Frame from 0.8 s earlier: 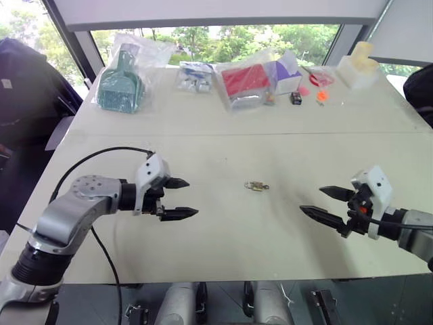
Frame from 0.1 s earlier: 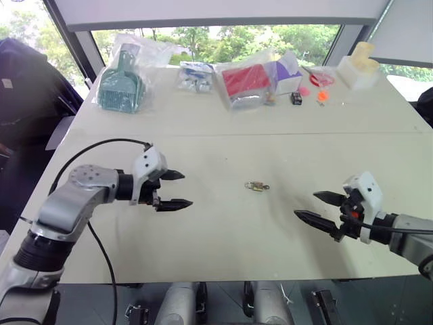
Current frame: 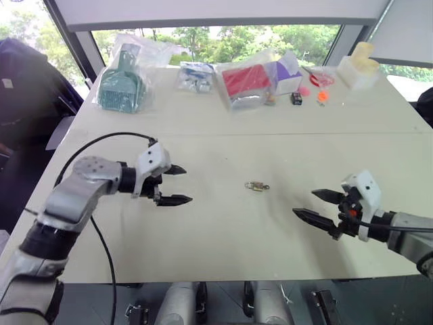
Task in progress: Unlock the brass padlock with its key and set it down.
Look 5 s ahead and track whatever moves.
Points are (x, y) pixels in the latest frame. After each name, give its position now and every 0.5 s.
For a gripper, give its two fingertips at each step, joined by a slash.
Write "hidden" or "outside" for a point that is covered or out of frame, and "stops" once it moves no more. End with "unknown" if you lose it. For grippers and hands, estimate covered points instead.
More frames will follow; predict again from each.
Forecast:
brass padlock: (254, 186) (257, 186) (260, 187) (260, 190) (270, 146) (273, 142) (271, 141) (269, 129) (273, 133) (275, 138) (277, 143)
small metal key: (265, 187) (268, 188) (271, 188) (270, 191) (283, 145) (285, 139) (283, 139) (279, 127) (283, 130) (289, 136) (293, 142)
left gripper: (187, 172)/(193, 199) (224, 173)/(228, 198) (261, 175)/(262, 198) (264, 185)/(264, 196) (275, 141)/(275, 153) (277, 135)/(279, 148) (276, 133)/(278, 147) (272, 121)/(273, 135) (277, 126)/(277, 139) (282, 131)/(280, 145) (285, 136)/(283, 150)
right gripper: (311, 192)/(292, 209) (307, 193)/(286, 208) (302, 194)/(280, 206) (298, 189)/(276, 200) (290, 156)/(273, 154) (285, 139)/(284, 135) (283, 137)/(281, 134) (279, 126)/(277, 122) (283, 128)/(282, 124) (283, 137)/(277, 134) (281, 144)/(275, 140)

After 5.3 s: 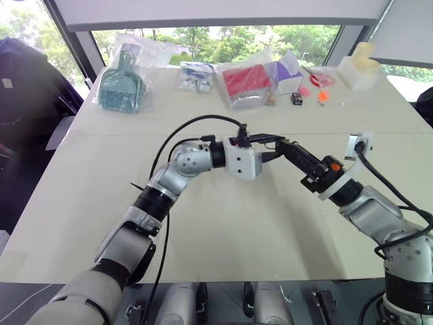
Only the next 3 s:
brass padlock: (277, 145) (278, 150) (276, 150) (273, 154) (267, 155) (266, 166) (263, 179)
small metal key: (294, 144) (293, 148) (291, 148) (287, 152) (282, 155) (280, 168) (276, 183)
left gripper: (285, 138)/(283, 152) (267, 132)/(268, 169) (262, 123)/(270, 158) (264, 115)/(269, 152) (258, 116)/(261, 153) (236, 141)/(244, 170) (222, 158)/(230, 186)
right gripper: (278, 146)/(277, 141) (280, 151)/(279, 147) (279, 151)/(277, 147) (274, 155)/(273, 151) (270, 158)/(269, 154) (270, 169)/(269, 165) (269, 183)/(268, 179)

